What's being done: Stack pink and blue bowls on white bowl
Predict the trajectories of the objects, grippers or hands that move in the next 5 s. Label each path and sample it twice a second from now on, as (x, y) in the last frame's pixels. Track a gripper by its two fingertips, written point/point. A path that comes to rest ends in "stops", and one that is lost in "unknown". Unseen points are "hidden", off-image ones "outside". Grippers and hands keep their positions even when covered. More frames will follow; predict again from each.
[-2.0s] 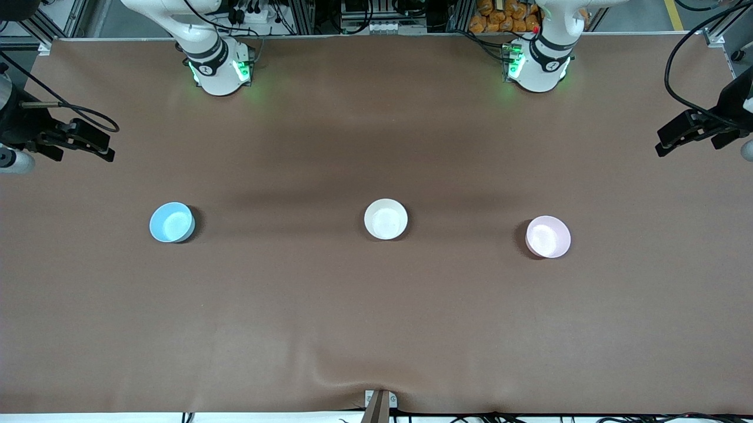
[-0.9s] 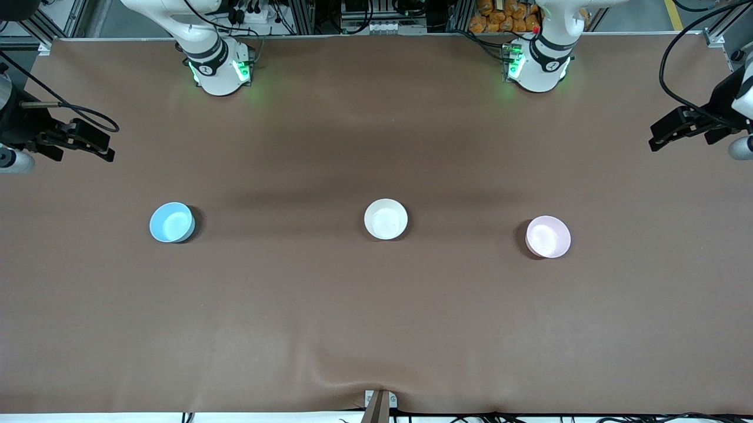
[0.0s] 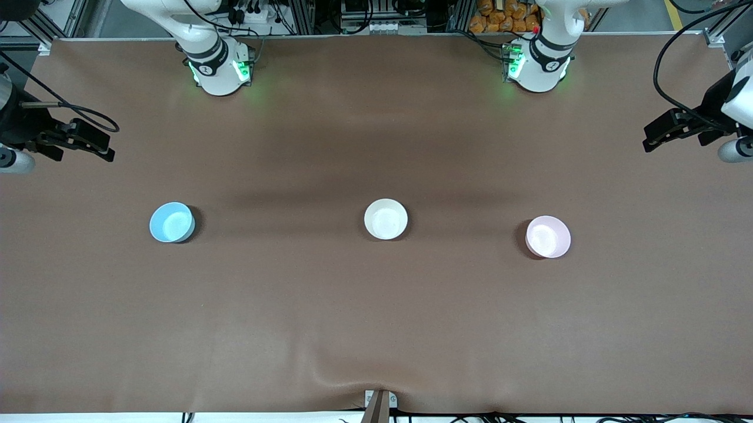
robot's left gripper: (647, 148)/(697, 142) (640, 149)/(689, 143) (625, 169)/(671, 163) (607, 199)/(647, 193) (595, 219)/(631, 213) (581, 236)/(614, 230) (567, 237)/(598, 232) (560, 231)/(588, 227) (559, 230)/(571, 228) (563, 230)/(564, 230) (560, 236)/(561, 236)

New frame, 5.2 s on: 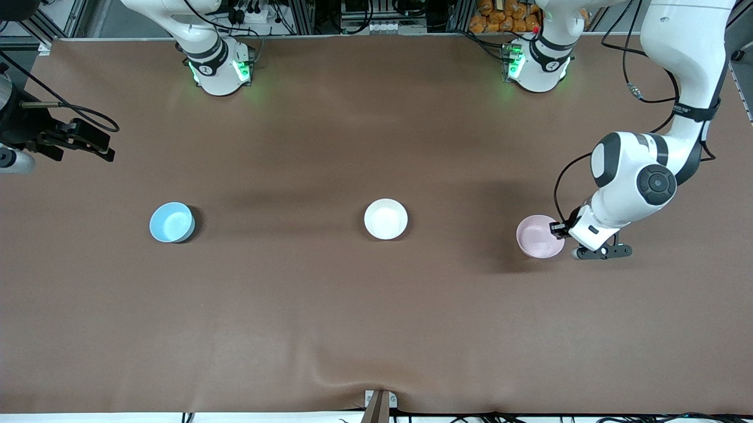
pink bowl: (540, 236) (537, 232) (530, 228) (524, 228) (475, 224) (429, 218) (391, 212) (385, 212) (385, 216) stops
robot's left gripper: (559, 236)/(560, 236) (556, 232)/(557, 232) (549, 229)/(550, 229) (546, 229)/(547, 229) (501, 224)/(502, 224) (442, 214)/(443, 214) (408, 209)/(409, 209) (402, 208)/(403, 208) (399, 209)/(407, 207) (397, 214)/(421, 208) (477, 213)/(511, 201)
robot's right gripper: (64, 156)/(111, 157) (63, 156)/(110, 157) (63, 156)/(110, 157) (63, 156)/(110, 157) (63, 156)/(110, 157) (63, 156)/(110, 157) (63, 156)/(110, 157) (63, 156)/(110, 157) (62, 156)/(109, 157) (49, 165)/(98, 166) (39, 185)/(81, 188)

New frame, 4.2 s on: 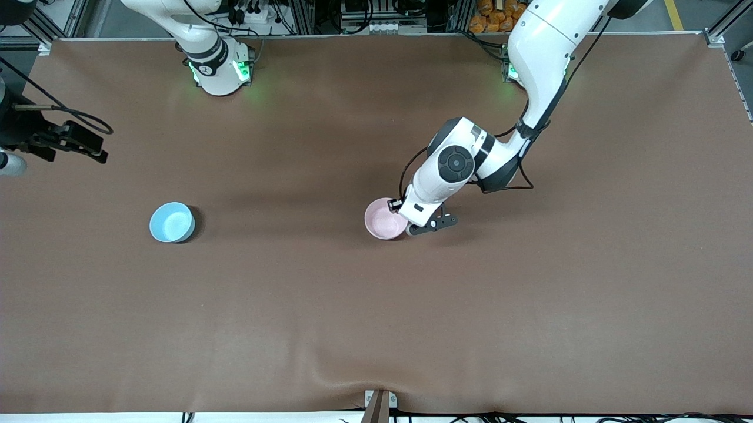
blue bowl: (172, 222) (172, 222) (172, 222) (172, 222) (172, 222) (172, 222) (171, 223) (180, 223) (192, 223) (241, 226) (304, 227)
robot's left gripper: (397, 210)/(409, 207) (422, 218)/(453, 208) (525, 205)/(560, 193) (634, 171)/(673, 159) (668, 167)/(707, 155) (657, 162)/(699, 153) (652, 158)/(695, 150) (646, 165)/(691, 157) (627, 165)/(675, 159) stops
robot's right gripper: (56, 157)/(103, 159) (43, 172)/(90, 173) (59, 196)/(96, 200) (103, 213)/(131, 215) (125, 228)/(147, 228) (138, 226)/(154, 225) (145, 224)/(153, 224) (152, 224)/(152, 224) (162, 218)/(162, 218) (219, 219)/(219, 219) (282, 216)/(283, 216)

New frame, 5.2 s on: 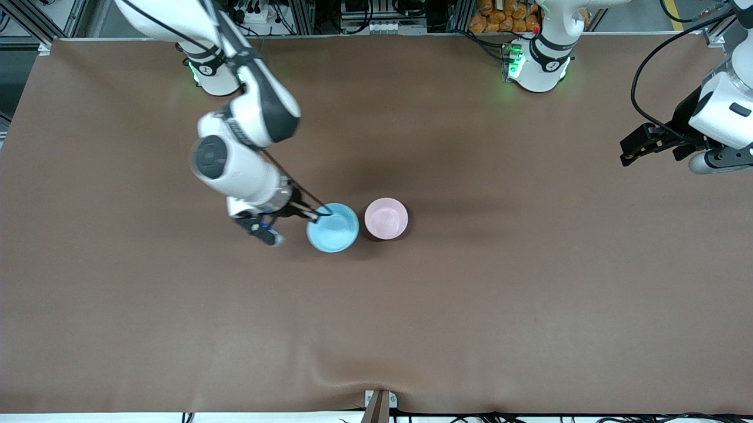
blue bowl: (333, 228) (368, 219) (379, 218) stops
robot's right gripper: (314, 217)/(315, 217) (353, 210)/(354, 210) (364, 205)/(364, 206) (364, 205)/(365, 206) (363, 204)/(375, 212) (338, 209)/(363, 228) (262, 225)/(288, 247) (176, 220)/(211, 232) (78, 187)/(122, 193) (56, 151)/(104, 157) (51, 149)/(99, 153)

